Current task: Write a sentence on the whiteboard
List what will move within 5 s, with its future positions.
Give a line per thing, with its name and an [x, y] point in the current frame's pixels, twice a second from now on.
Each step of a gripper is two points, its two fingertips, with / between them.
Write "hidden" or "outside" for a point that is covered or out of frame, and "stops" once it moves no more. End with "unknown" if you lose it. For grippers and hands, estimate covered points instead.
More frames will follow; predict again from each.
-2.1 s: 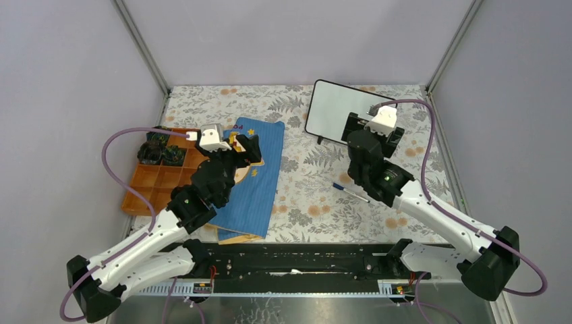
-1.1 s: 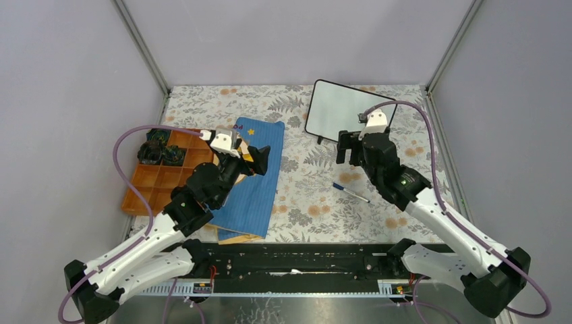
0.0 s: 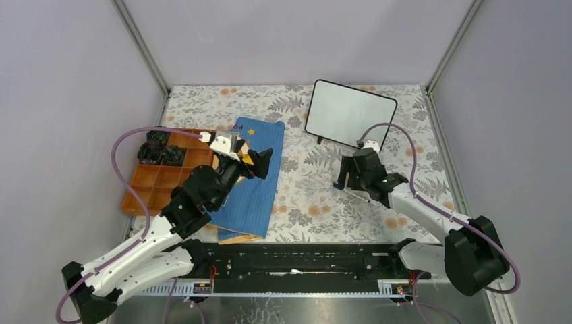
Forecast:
black-framed whiteboard: [350, 115] [350, 115] [350, 115] [350, 115] [351, 115] [355, 113] [350, 121] [336, 134] [330, 141] [327, 143] [326, 144]
robot's left gripper: [249, 142]/[274, 150] [250, 143]/[275, 151] [250, 143]/[275, 152] [250, 143]/[275, 153] [250, 144]/[276, 153] [251, 144]/[276, 154] [253, 145]/[278, 155] [256, 146]/[280, 157] stops
robot's right gripper: [339, 179]/[359, 181] [356, 156]/[368, 163] [354, 150]/[365, 156] [358, 152]/[367, 156] [359, 151]/[365, 154] [360, 152]/[363, 153] [360, 158]/[363, 159] [348, 172]/[352, 172] [346, 175]/[349, 175] stops

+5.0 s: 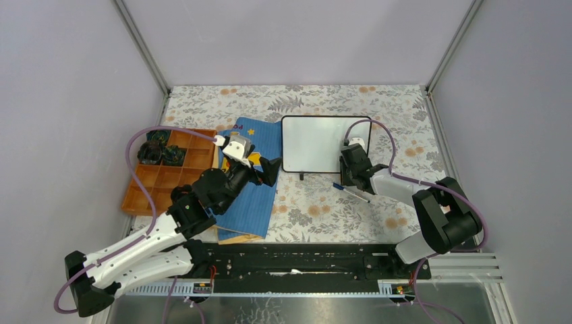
white marker pen: [353, 193] [353, 193] [353, 193] [352, 195] [349, 198] [346, 201] [346, 201] [344, 199] [340, 199] [339, 196] [336, 190]
blue marker cap: [338, 186] [338, 186] [338, 186] [338, 186] [337, 187] [336, 188] [336, 188] [337, 186] hidden hidden [331, 169]
robot's right gripper: [344, 178]/[351, 178] [341, 175]/[359, 175] [342, 187]/[363, 190] [339, 189]/[358, 192] [336, 199]/[350, 201] [337, 196]/[352, 195] [341, 199]/[351, 198] [340, 200]/[343, 199] [337, 200]/[344, 199] [340, 199]/[340, 199] [336, 189]/[336, 189]

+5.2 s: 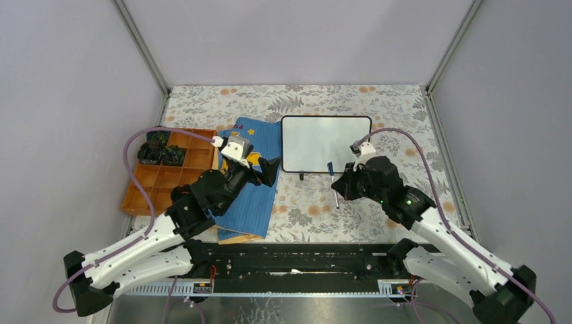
white marker pen: [334, 187] [326, 175] [319, 164] [318, 164] [318, 165] [319, 166] [313, 172] [308, 174] [308, 176] [312, 178] [315, 180]
blue marker cap: [331, 169] [323, 156] [316, 145] [316, 144] [316, 146] [316, 147] [309, 151] [303, 152] [303, 153] [306, 156] [309, 158]
robot's left gripper: [257, 148]/[282, 159] [271, 139]/[293, 149] [286, 140]/[306, 152] [306, 144]/[324, 154] [317, 147]/[325, 150] [322, 148]/[322, 148] [317, 153]/[317, 153] [309, 153]/[309, 153] [309, 154]/[309, 154] [313, 157]/[313, 157] [314, 158]/[314, 158]
robot's right gripper: [334, 185]/[334, 185] [321, 167]/[321, 167] [318, 163]/[318, 163] [317, 163]/[317, 163] [317, 165]/[317, 165] [317, 165]/[317, 165] [308, 168]/[315, 159] [303, 169]/[304, 162] [303, 168]/[303, 168] [307, 171]/[307, 171] [310, 172]/[310, 172]

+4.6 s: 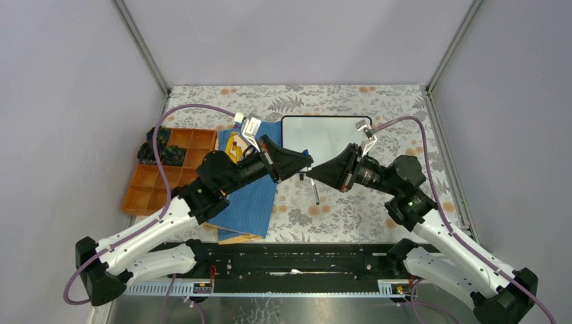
white marker pen: [313, 179] [316, 181] [317, 182] [321, 190] [360, 165] [399, 163] [410, 166] [412, 167] [413, 168] [414, 168] [406, 164]
blue marker cap: [307, 157] [310, 158] [312, 160] [305, 143] [305, 134] hidden hidden hidden hidden hidden hidden
robot's left gripper: [313, 157]/[313, 157] [315, 158]/[315, 158] [318, 160]/[318, 160] [308, 134]/[308, 134] [310, 136]/[310, 136] [353, 179]/[353, 179] [362, 200]/[362, 200] [371, 200]/[371, 200] [369, 200]/[370, 200] [366, 198]/[371, 202] [357, 188]/[370, 196]
robot's right gripper: [308, 171]/[308, 171] [311, 173]/[311, 173] [314, 175]/[314, 175] [315, 187]/[315, 187] [357, 157]/[357, 157] [401, 153]/[401, 153] [412, 157]/[412, 157] [413, 158]/[413, 158] stops

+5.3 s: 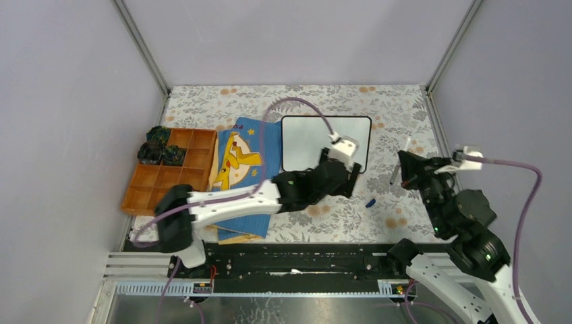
white marker pen: [400, 161] [368, 158] [336, 155] [310, 155] [309, 167] [309, 171] [309, 171] [306, 167] [303, 161] [302, 157] [306, 161]
robot's left gripper: [338, 170]/[356, 179] [280, 137]/[299, 150] [306, 158]/[311, 172] [310, 158]/[313, 171] [301, 144]/[304, 156] [306, 149]/[306, 153] [307, 152]/[307, 152] [303, 147]/[303, 147] [296, 142]/[296, 142] [294, 138]/[294, 138] [294, 137]/[296, 142]
robot's right gripper: [402, 150]/[402, 150] [327, 139]/[327, 139] [307, 142]/[307, 142] [306, 147]/[306, 147] [304, 160]/[304, 160] [303, 163]/[303, 163] [303, 163]/[303, 163] [304, 168]/[306, 156] [305, 163]/[307, 153] [301, 160]/[302, 154] [301, 162]/[301, 162]

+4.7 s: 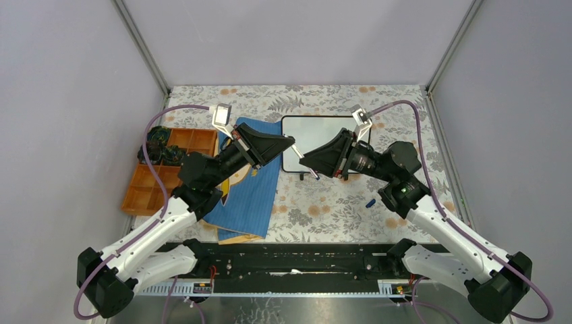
white marker pen: [302, 157] [309, 165] [328, 190] [332, 198] [333, 199] [333, 199] [331, 195] [325, 184] [320, 175] [319, 171] [320, 169]
robot's left gripper: [294, 138]/[294, 138] [286, 137]/[293, 149] [289, 158]/[289, 188] [321, 177]/[312, 202] [325, 193]/[321, 207] [323, 195]/[322, 200] [322, 197]/[322, 197] [311, 187]/[311, 187] [306, 178]/[306, 178] stops
robot's right gripper: [300, 159]/[301, 157] [309, 166]/[309, 166] [329, 192]/[329, 192] [332, 198]/[332, 198] [332, 199]/[332, 199] [332, 200]/[332, 200] [331, 200]/[331, 200] [330, 199]/[336, 173] [316, 179]/[317, 159] [309, 169]/[310, 163] [311, 174]/[312, 165]

